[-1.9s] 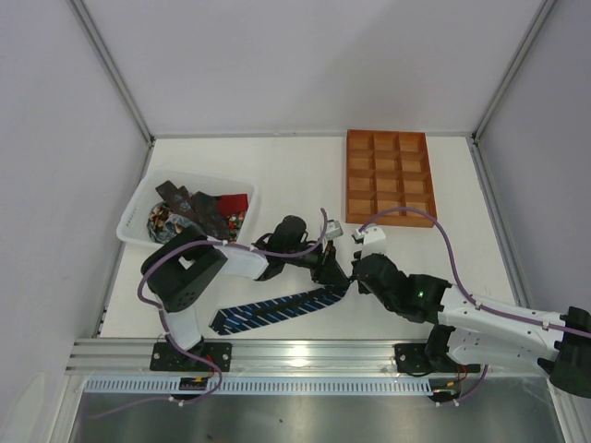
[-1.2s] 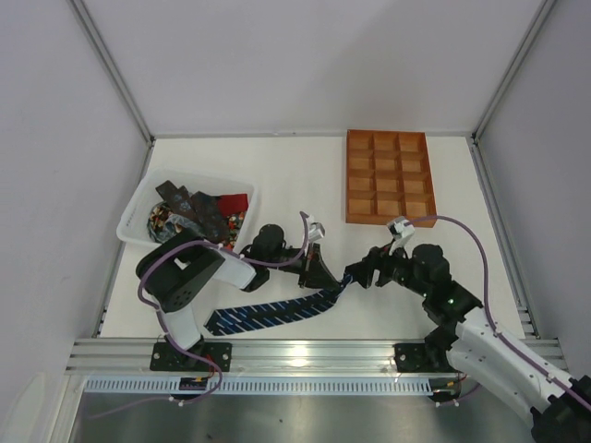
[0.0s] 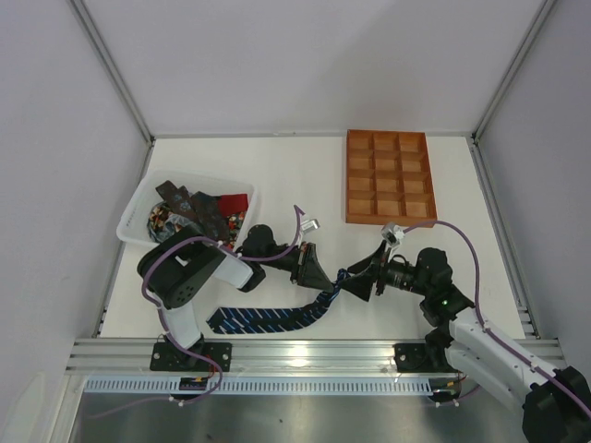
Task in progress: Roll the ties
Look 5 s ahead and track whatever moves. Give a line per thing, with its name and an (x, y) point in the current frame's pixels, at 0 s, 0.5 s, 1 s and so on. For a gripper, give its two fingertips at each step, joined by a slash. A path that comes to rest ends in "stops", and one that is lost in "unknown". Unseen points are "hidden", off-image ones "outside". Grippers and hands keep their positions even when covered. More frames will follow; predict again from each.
navy tie with blue stripes: (273, 319) (273, 319) (273, 320) (273, 321) (271, 327) (269, 330) stops
robot's left gripper: (335, 288)/(335, 288) (335, 287)/(335, 287) (335, 287)/(335, 287) (329, 267)/(331, 272) (302, 269)/(303, 270) (280, 276)/(285, 276) (269, 278)/(274, 277) (268, 279)/(272, 278) (273, 284)/(274, 284) stops
robot's right gripper: (339, 282)/(347, 268) (336, 284)/(342, 273) (335, 279)/(337, 275) (334, 286)/(336, 283) (325, 306)/(327, 302) (325, 338)/(328, 333) (304, 344)/(307, 339) (290, 352)/(299, 340) (296, 348)/(307, 336) (330, 343)/(350, 344) (317, 341)/(333, 348)

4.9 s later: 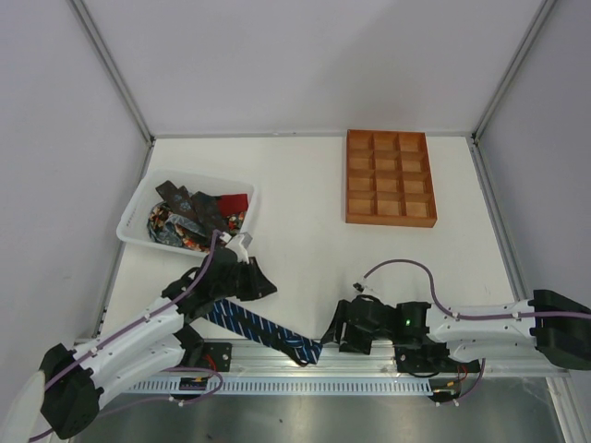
navy tie with blue stripes: (264, 330) (264, 330) (263, 323) (261, 315) (281, 302) stops
robot's left gripper: (273, 288)/(275, 288) (272, 291)/(274, 291) (271, 291)/(273, 291) (269, 292)/(272, 292) (272, 295)/(276, 295) (260, 291)/(269, 289) (243, 297)/(254, 293) (245, 299)/(251, 296) (249, 296)/(249, 296) stops
robot's right gripper: (321, 341)/(339, 348) (312, 345)/(326, 351) (312, 344)/(317, 347) (316, 312)/(316, 312) (338, 295)/(345, 296) (331, 280)/(345, 279) (313, 297)/(328, 288) (310, 299)/(323, 287) (311, 299)/(323, 288) (310, 300)/(322, 287) (313, 305)/(323, 294)

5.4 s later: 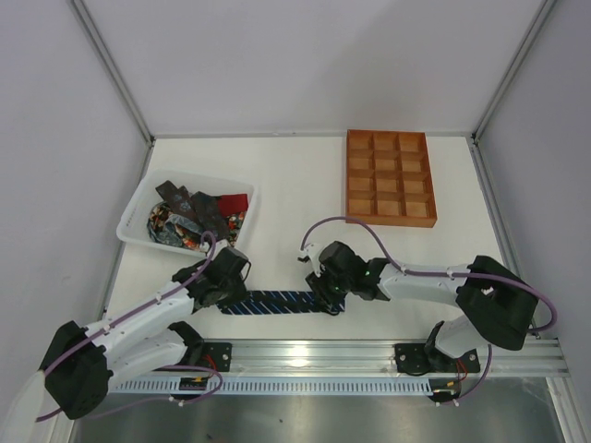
robot's left gripper: (246, 296)/(246, 296) (240, 300)/(240, 300) (234, 298)/(234, 298) (234, 298)/(248, 290) (258, 288)/(258, 288) (296, 310)/(296, 310) (313, 312)/(313, 312) (314, 306)/(314, 306) (312, 310)/(312, 310) stops
robot's right gripper: (316, 301)/(322, 295) (323, 291)/(323, 291) (324, 290)/(324, 290) (318, 296)/(318, 296) (318, 294)/(318, 294) (317, 288)/(317, 288) (317, 289)/(317, 289) (316, 289)/(316, 289) (316, 289)/(316, 289) (312, 297)/(313, 297) (311, 306)/(311, 306)

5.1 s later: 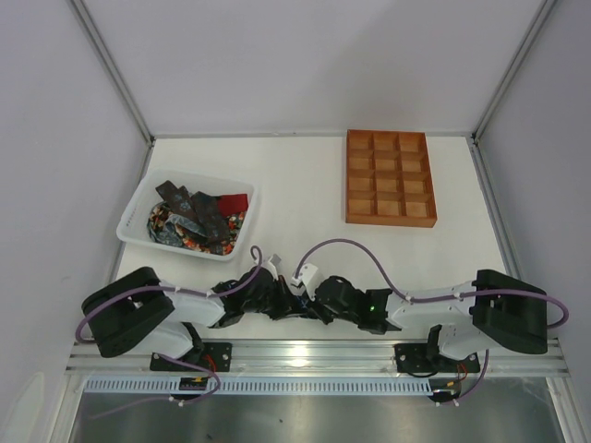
robot's right gripper: (309, 305)/(309, 305) (306, 309)/(306, 308) (303, 313)/(305, 311) (305, 316)/(310, 306) (316, 298)/(334, 287) (329, 314)/(349, 314) (326, 314)/(336, 314) (325, 307)/(326, 307) (326, 309)/(326, 309) (330, 310)/(330, 310) (322, 314)/(322, 314)

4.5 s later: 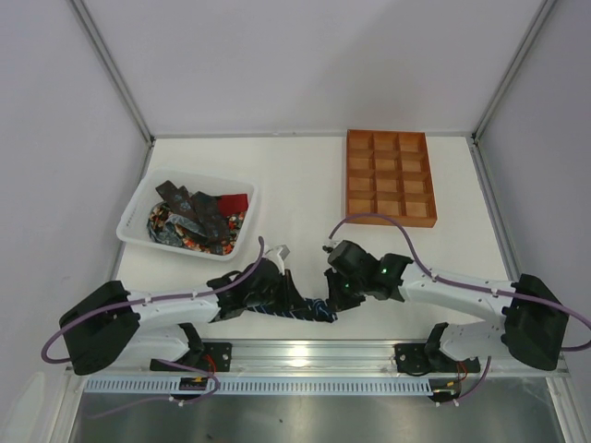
navy tie with blue stripes: (284, 306) (282, 306) (281, 306) (281, 306) (279, 304) (275, 304) (273, 304) (273, 303) (273, 303) (273, 302) (274, 297)
robot's left gripper: (305, 304)/(306, 304) (312, 306)/(313, 306) (311, 307)/(311, 307) (297, 303)/(301, 303) (291, 306)/(294, 306) (290, 306)/(293, 306) (282, 305)/(285, 305) (282, 303)/(286, 303) (287, 301)/(291, 301) (291, 304)/(294, 304) (292, 300)/(295, 300)
robot's right gripper: (330, 310)/(330, 310) (321, 313)/(321, 313) (311, 311)/(313, 310) (309, 309)/(312, 308) (301, 308)/(303, 308) (294, 306)/(296, 305) (288, 307)/(294, 305) (288, 302)/(294, 301) (295, 297)/(295, 297) (295, 298)/(295, 298) (296, 289)/(302, 288)

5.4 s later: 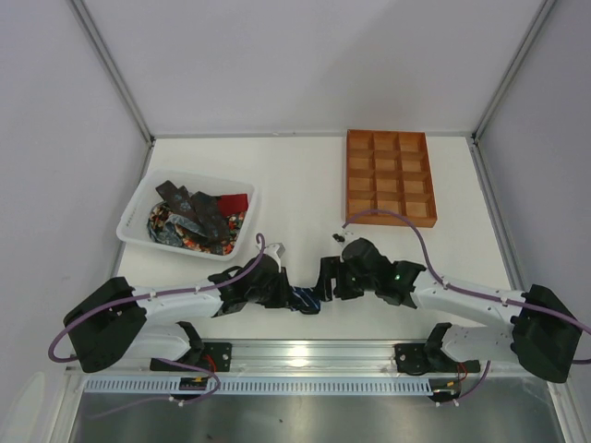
robot's left gripper: (294, 300)/(296, 300) (294, 300)/(296, 300) (293, 300)/(296, 300) (294, 298)/(296, 298) (291, 287)/(298, 287) (296, 274)/(307, 275) (300, 270)/(313, 271) (301, 270)/(313, 271) (302, 271)/(313, 273) stops
robot's right gripper: (313, 295)/(332, 292) (309, 305)/(326, 300) (306, 309)/(322, 303) (309, 304)/(323, 299) (310, 302)/(323, 298) (310, 297)/(325, 293) (311, 291)/(327, 289) (312, 285)/(326, 285) (324, 301)/(330, 303) (318, 302)/(318, 302) (309, 295)/(309, 295)

